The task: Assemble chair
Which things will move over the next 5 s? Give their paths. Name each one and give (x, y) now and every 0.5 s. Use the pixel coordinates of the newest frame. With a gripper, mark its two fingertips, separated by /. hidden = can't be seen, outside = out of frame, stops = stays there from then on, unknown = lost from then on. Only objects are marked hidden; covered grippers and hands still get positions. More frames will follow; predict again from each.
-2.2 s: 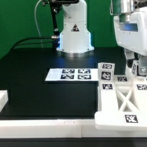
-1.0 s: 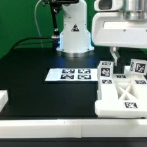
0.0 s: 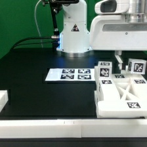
gripper: (128, 69)/(146, 70) (131, 69)/(143, 70) (132, 69)/(142, 71) (134, 69)/(142, 72) (126, 68)/outside (124, 69)/outside (130, 69)/(146, 70) (132, 69)/(144, 70) (133, 69)/(143, 72) (127, 67)/outside (123, 67)/outside

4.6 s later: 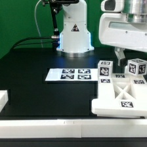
white chair assembly: (123, 92) (123, 92) (124, 92) (125, 92) (125, 92) (127, 92) stops
gripper: (126, 67)/outside (123, 67)/outside (129, 68)/outside (134, 67)/outside (136, 67)/outside (136, 67)/outside (129, 65)/outside (126, 68)/outside (129, 69)/outside (134, 68)/(146, 69) (135, 67)/(146, 70)

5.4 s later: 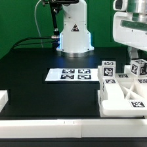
gripper: (138, 67)/outside (127, 68)/outside (125, 69)/outside (131, 69)/outside (135, 68)/outside (140, 68)/outside (143, 68)/outside (132, 66)/outside (127, 69)/outside (133, 70)/outside (138, 70)/outside

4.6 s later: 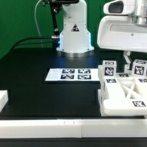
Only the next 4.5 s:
white chair assembly: (130, 91) (130, 90) (129, 91) (129, 91) (129, 91) (129, 91) (129, 91) (129, 93) (129, 92) (124, 90)
gripper: (135, 70)/outside (138, 70)/outside (140, 69)/(145, 73) (142, 70)/(142, 73) (142, 68)/(144, 74) (137, 66)/outside (130, 67)/outside (136, 68)/outside (142, 68)/outside (145, 69)/(146, 72)

